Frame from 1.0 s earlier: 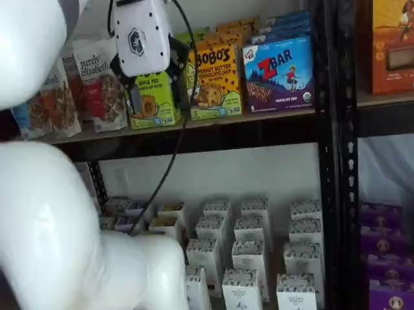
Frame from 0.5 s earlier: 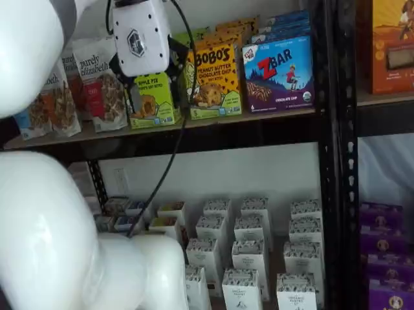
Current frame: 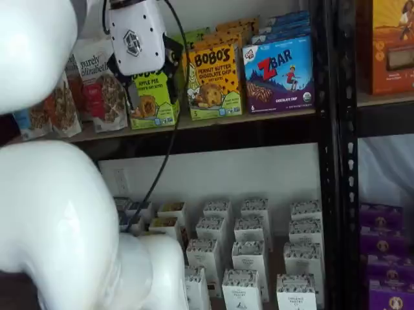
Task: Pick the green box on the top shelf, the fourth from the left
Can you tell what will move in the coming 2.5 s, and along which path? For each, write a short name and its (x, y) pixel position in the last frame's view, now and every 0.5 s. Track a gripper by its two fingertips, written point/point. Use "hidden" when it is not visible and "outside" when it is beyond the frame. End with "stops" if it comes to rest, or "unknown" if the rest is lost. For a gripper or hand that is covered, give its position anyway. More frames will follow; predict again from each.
white gripper with black fingers: (132, 110)/(173, 104) (125, 98)/(166, 92) (119, 87)/(159, 81) (112, 76)/(152, 69) (110, 72)/(150, 66) (109, 70)/(148, 64)

